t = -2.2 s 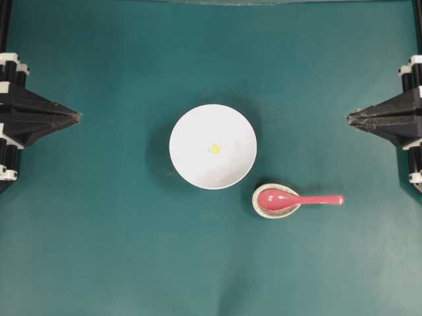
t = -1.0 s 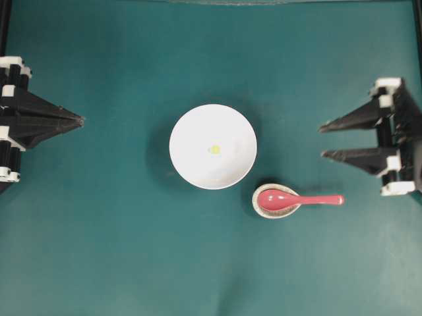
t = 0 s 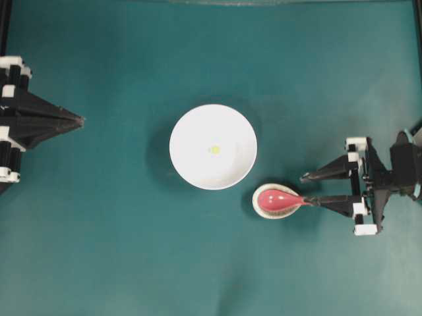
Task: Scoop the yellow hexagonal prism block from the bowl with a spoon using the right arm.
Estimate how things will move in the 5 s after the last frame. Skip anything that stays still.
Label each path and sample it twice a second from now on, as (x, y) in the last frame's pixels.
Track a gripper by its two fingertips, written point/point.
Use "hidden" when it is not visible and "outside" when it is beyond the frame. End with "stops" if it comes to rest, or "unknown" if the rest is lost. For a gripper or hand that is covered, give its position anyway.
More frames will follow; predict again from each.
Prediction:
red soup spoon: (297, 199) (297, 199) (297, 199) (295, 198) (290, 191) (284, 184) (277, 175) (266, 162) (254, 149) (250, 144) (247, 146)
robot's right gripper: (309, 207)/(306, 170) (306, 214)/(306, 178) (308, 216)/(308, 181) (309, 218)/(308, 183) (309, 211)/(308, 189) (310, 212)/(308, 188) (290, 182)/(291, 159) (274, 149)/(276, 127) (263, 148)/(265, 127) (259, 148)/(261, 126) (258, 153)/(260, 133)

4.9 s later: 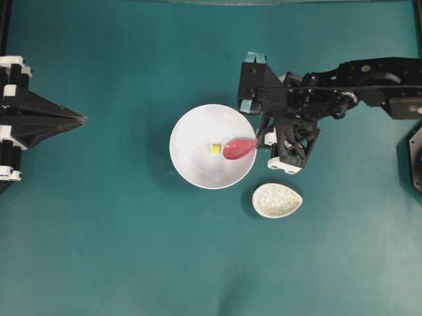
red soup spoon: (250, 145) (238, 149) (227, 143) (221, 139) (215, 136) (213, 133) (213, 128) (224, 108) (234, 102) (235, 104) (236, 106)
yellow hexagonal prism block: (216, 149) (210, 147) (199, 141) (192, 137) (186, 134) (186, 134) (187, 131) (193, 108) (211, 102) (212, 104) (213, 106)
robot's right gripper: (259, 153)/(262, 132) (247, 156)/(249, 136) (232, 148)/(234, 126) (225, 144)/(228, 122) (222, 142)/(225, 120) (217, 138)/(220, 116) (220, 137)/(222, 114) (235, 121)/(238, 96) (251, 117)/(254, 90) (251, 117)/(254, 90) (253, 121)/(256, 95)

